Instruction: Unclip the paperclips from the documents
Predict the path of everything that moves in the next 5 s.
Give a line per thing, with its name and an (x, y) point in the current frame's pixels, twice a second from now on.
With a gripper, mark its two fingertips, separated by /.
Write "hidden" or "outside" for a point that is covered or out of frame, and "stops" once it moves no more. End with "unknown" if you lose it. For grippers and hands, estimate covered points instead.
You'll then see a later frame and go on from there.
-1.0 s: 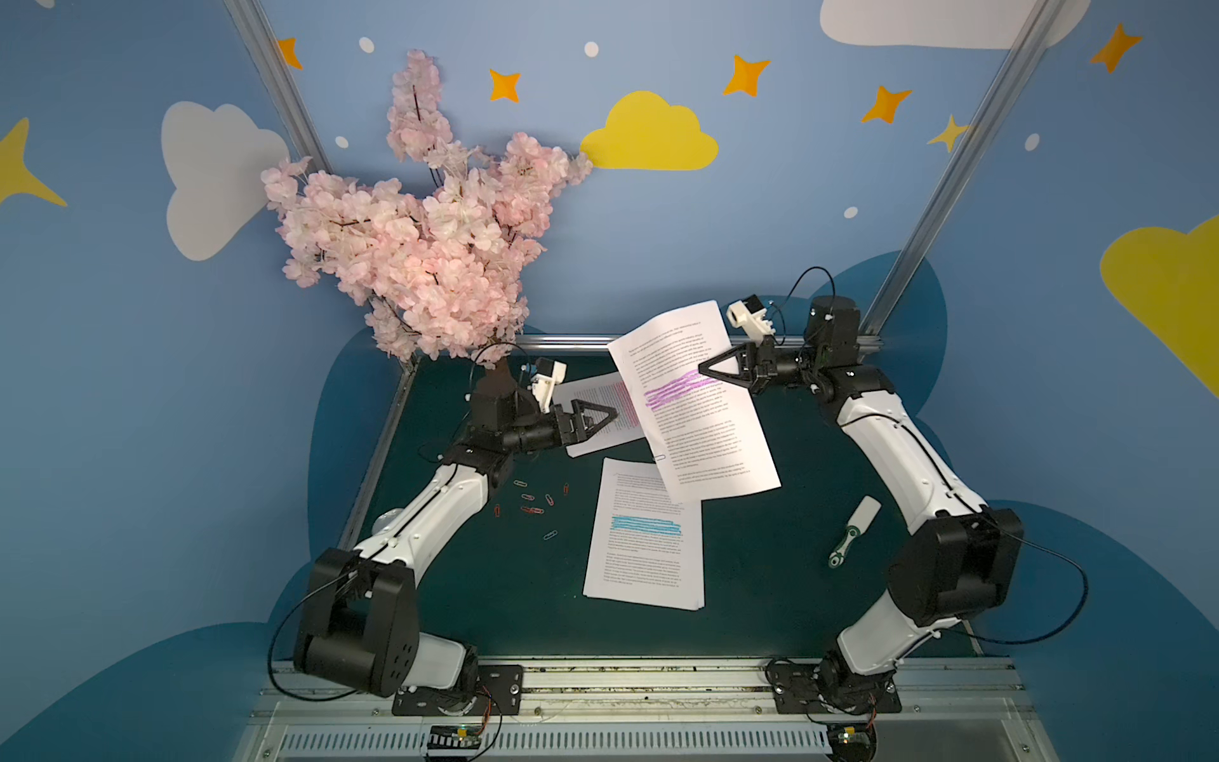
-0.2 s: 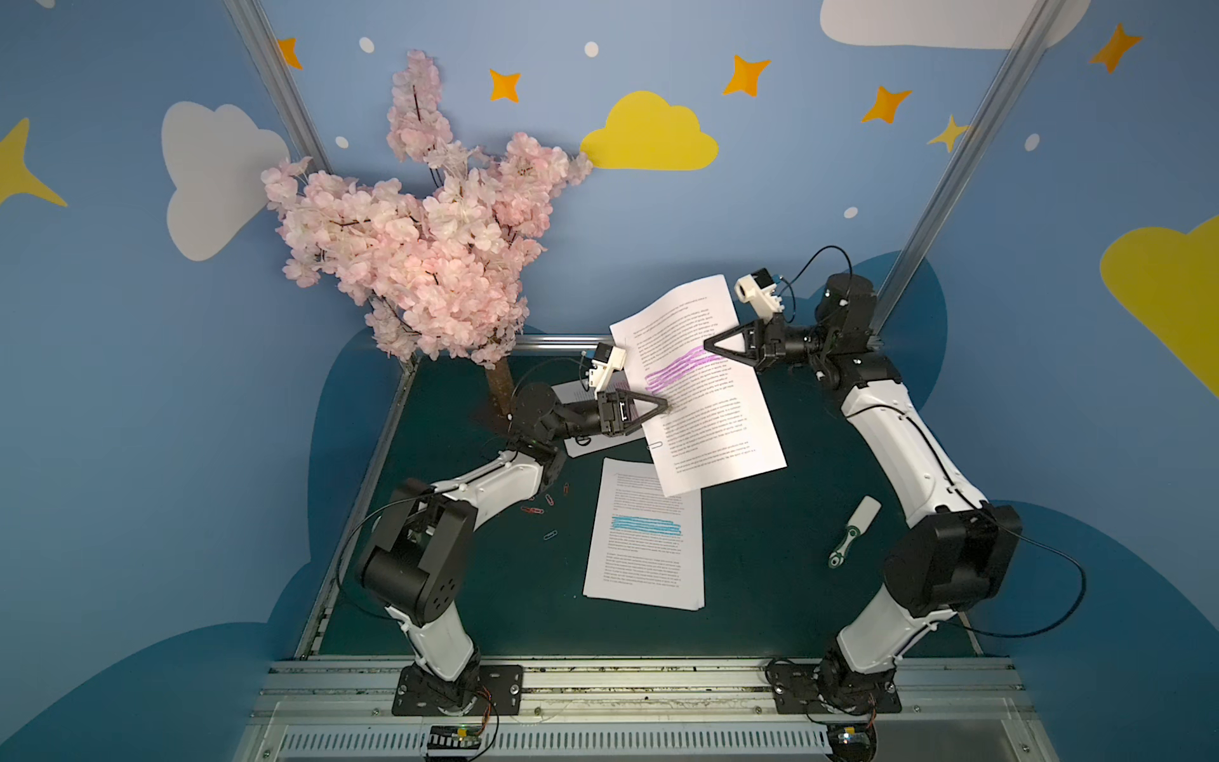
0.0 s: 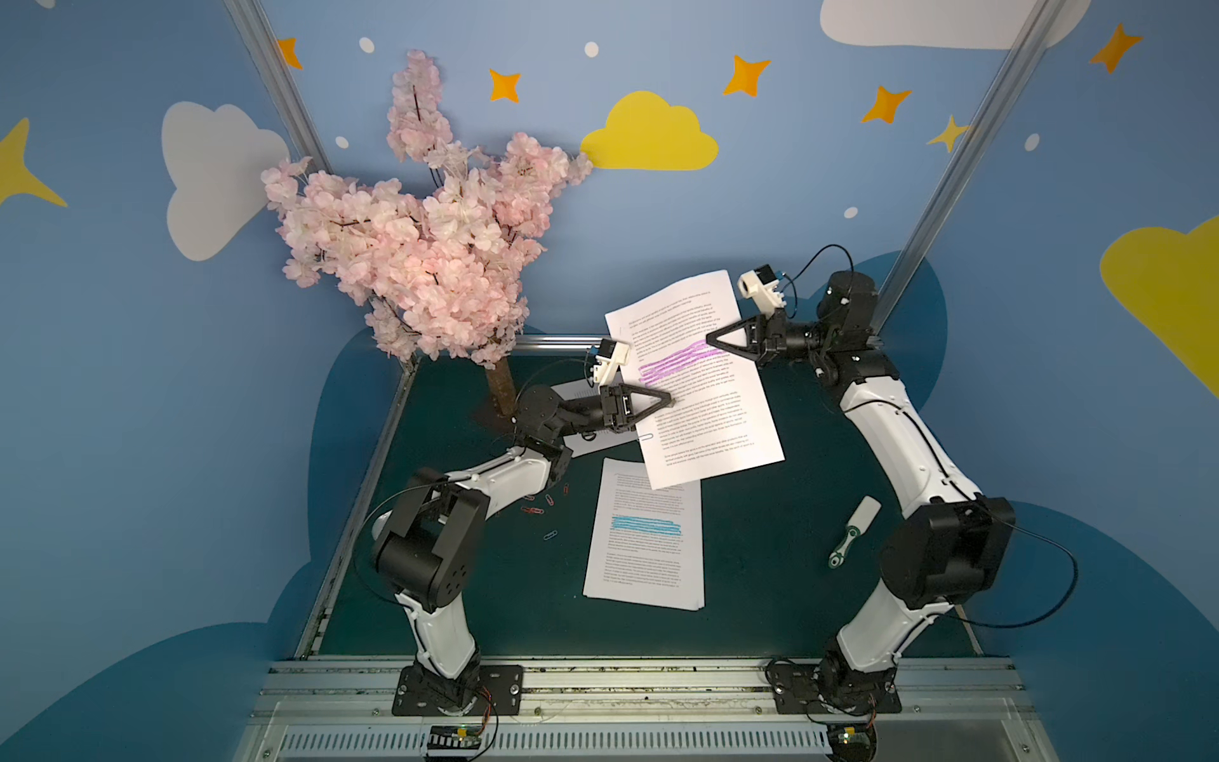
purple-highlighted document: (697, 381) (698, 373) (699, 366) (697, 368) (693, 370) (678, 374) (673, 381) (715, 378) (707, 397) (732, 413) (777, 429)
small paperclip: (644, 436) (642, 426) (640, 418) (639, 419) (636, 421) (625, 427) (618, 432) (606, 443) (557, 482) (536, 517) (531, 528)
left gripper: (672, 394)/(672, 400) (665, 400)/(665, 405) (658, 405)/(658, 411) (652, 412)/(652, 416) (646, 417)/(646, 421) (635, 422)/(635, 427) (626, 427)/(626, 433) (610, 439)/(610, 445) (558, 479)/(557, 484) (542, 509)/(537, 518) (533, 495)/(531, 507)
right gripper: (705, 335)/(705, 341) (712, 329)/(712, 335) (718, 324)/(718, 330) (716, 326)/(716, 332) (712, 329)/(712, 334) (698, 339)/(698, 344) (695, 349)/(695, 354) (714, 343)/(714, 349) (714, 361)/(714, 367) (741, 376)/(741, 382) (787, 394)/(787, 398)

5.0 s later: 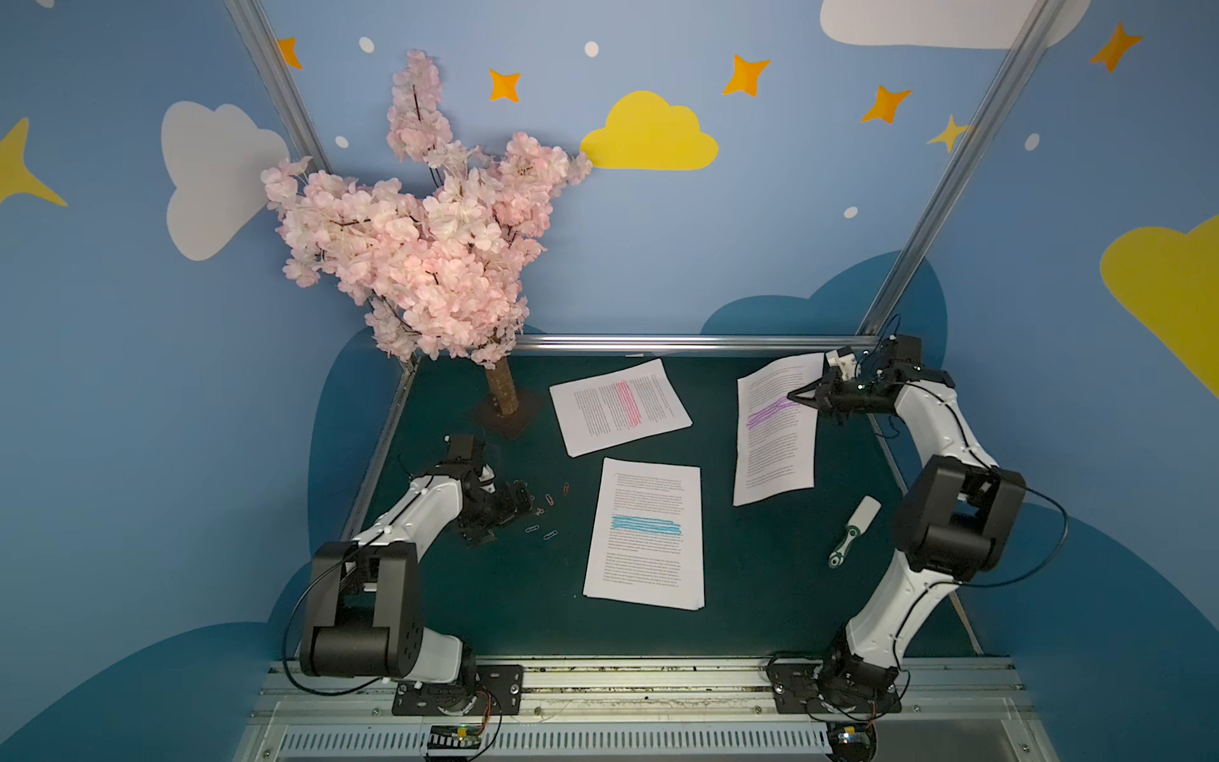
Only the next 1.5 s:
purple-highlighted document: (777, 429) (764, 463) stops
left gripper: (533, 495)/(531, 507) (528, 482)/(526, 495) (512, 476)/(512, 493) (524, 483)/(522, 498)
right gripper: (787, 394)/(787, 398) (813, 400)/(819, 410) (766, 425)/(769, 436) (763, 453)/(765, 470)

